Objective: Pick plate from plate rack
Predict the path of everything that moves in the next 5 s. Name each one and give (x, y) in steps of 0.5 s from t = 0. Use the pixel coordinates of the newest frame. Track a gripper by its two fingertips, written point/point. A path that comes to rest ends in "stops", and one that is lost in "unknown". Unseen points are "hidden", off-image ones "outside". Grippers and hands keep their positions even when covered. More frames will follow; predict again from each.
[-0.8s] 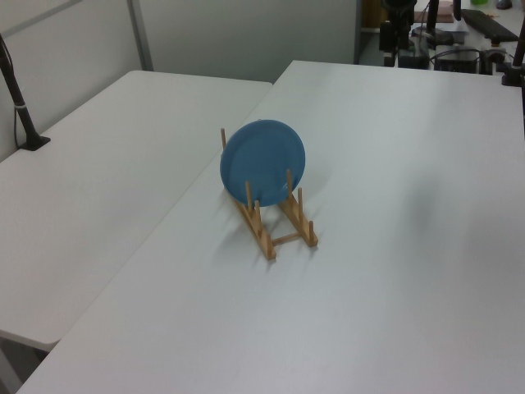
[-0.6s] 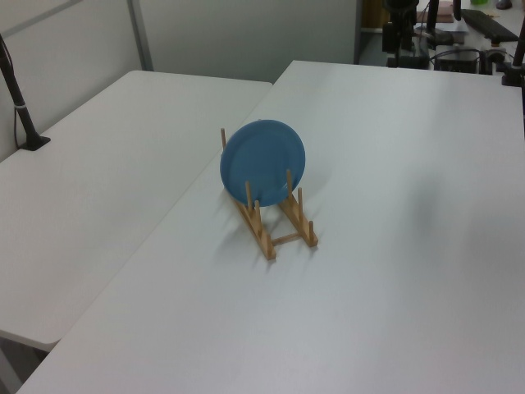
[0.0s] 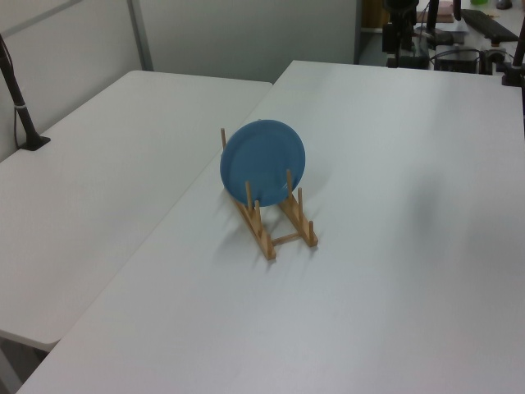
blue plate: (262, 163) (262, 163) (262, 163) (262, 163) (262, 163) (262, 163) (256, 158) (254, 151) (265, 125) (307, 115) (363, 127)
gripper: (406, 50)/(393, 68) (392, 42)/(379, 59) (340, 71)/(325, 92) (308, 110)/(293, 129) (293, 120)/(283, 133) (291, 122)/(283, 132) (287, 126)/(282, 133) (285, 123)/(284, 125) (289, 91)/(288, 93) (319, 76)/(319, 77) (365, 96)/(366, 97)

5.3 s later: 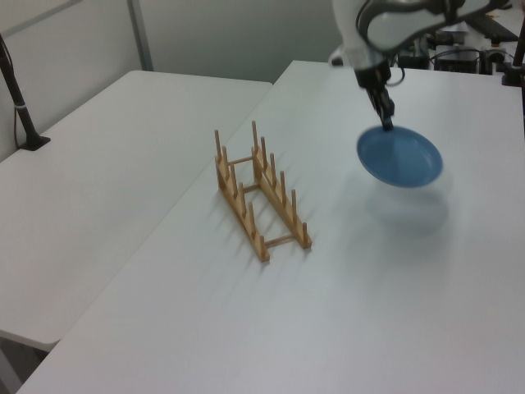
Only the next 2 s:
blue plate: (399, 156) (413, 190) (415, 195) stops
gripper: (388, 129)/(388, 129) (394, 170)/(395, 171) (388, 168)/(395, 173) (373, 126)/(380, 144) (382, 77)/(372, 98)

